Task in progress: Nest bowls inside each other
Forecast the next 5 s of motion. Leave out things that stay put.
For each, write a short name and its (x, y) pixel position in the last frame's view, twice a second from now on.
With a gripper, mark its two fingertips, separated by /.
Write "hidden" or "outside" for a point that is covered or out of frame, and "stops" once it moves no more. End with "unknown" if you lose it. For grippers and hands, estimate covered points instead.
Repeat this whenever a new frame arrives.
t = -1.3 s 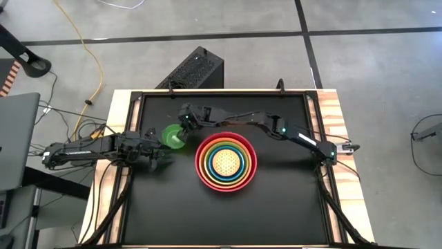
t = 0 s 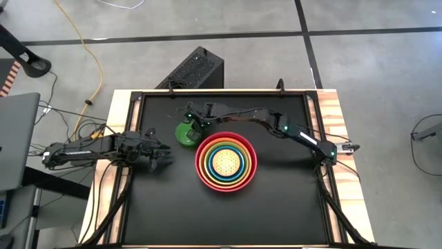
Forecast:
small translucent green bowl: (188, 134) (189, 115) (209, 125) (226, 160) stops
right gripper: (189, 124)/(189, 127) (191, 105)/(191, 107) (211, 113)/(211, 116) (224, 146)/(224, 149) (227, 146)/(227, 148) (226, 147)/(226, 150) (225, 147)/(226, 151) (230, 147)/(232, 152) (237, 147)/(239, 154) (249, 145)/(251, 153) (256, 142)/(256, 148)

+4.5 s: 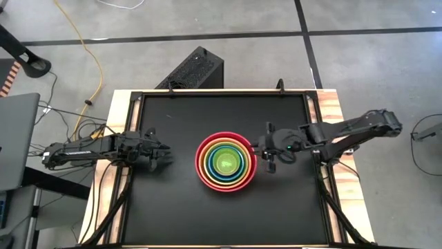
right gripper: (249, 145)/(251, 153) (256, 142)/(256, 148) (262, 140)/(262, 146) (268, 138)/(268, 144) (273, 135)/(273, 140) (272, 138)/(272, 143) stops

